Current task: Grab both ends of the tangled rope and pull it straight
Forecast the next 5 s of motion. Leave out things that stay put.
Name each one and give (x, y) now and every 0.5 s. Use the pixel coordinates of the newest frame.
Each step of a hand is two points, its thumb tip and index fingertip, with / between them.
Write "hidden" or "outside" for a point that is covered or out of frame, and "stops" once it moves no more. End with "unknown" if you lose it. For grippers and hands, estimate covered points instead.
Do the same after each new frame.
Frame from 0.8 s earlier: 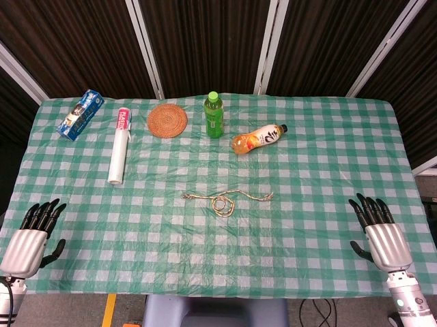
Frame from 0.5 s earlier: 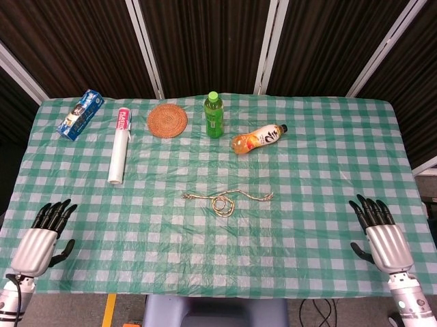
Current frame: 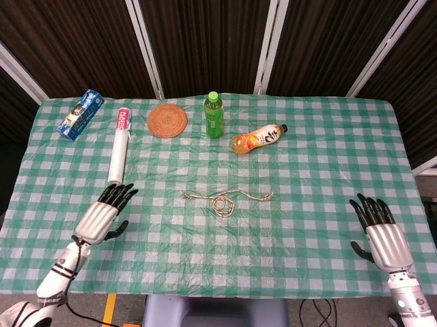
beige braided rope: (224, 202) (224, 202) (224, 202) (224, 202) (224, 202) (224, 202) (223, 202) (219, 202) (214, 202) (211, 202) (210, 202)
left robot hand: (127, 221)/(137, 190) (166, 204)/(175, 190) (180, 202)/(187, 191) (186, 201)/(191, 192) (188, 199)/(192, 194) (189, 199)/(191, 195) (188, 200)/(189, 196) (181, 202)/(183, 198) (174, 204)/(176, 200) (170, 204)/(172, 201) (169, 204)/(170, 201)
right robot hand: (352, 243)/(350, 200) (357, 241)/(356, 199) (361, 242)/(361, 200) (361, 241)/(361, 198) (361, 240)/(360, 198) (361, 240)/(360, 198) (360, 241)/(359, 199) (344, 235)/(338, 194) (301, 220)/(291, 189) (261, 206)/(251, 188) (249, 201)/(241, 188)

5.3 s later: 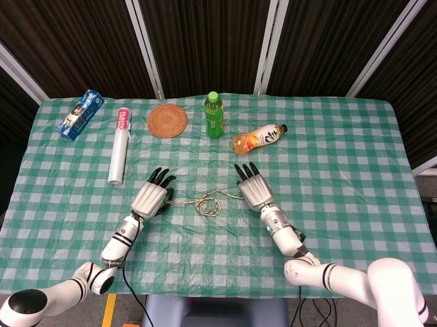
beige braided rope: (210, 202) (209, 202) (208, 202) (208, 201) (217, 200) (226, 202) (229, 203) (232, 202) stops
left robot hand: (169, 204)/(170, 200) (168, 204)/(169, 200) (166, 204)/(168, 201) (159, 203)/(160, 199) (147, 205)/(148, 201) (133, 205)/(135, 201) (121, 203)/(122, 199) (113, 202)/(113, 198) (109, 204)/(110, 200) (109, 207)/(111, 196) (107, 212)/(112, 185)
right robot hand: (247, 199)/(239, 186) (245, 198)/(240, 191) (246, 198)/(243, 194) (260, 192)/(258, 188) (293, 188)/(290, 183) (319, 192)/(317, 187) (336, 196)/(334, 191) (349, 197)/(347, 193) (357, 199)/(355, 195) (359, 203)/(357, 191) (361, 208)/(355, 178)

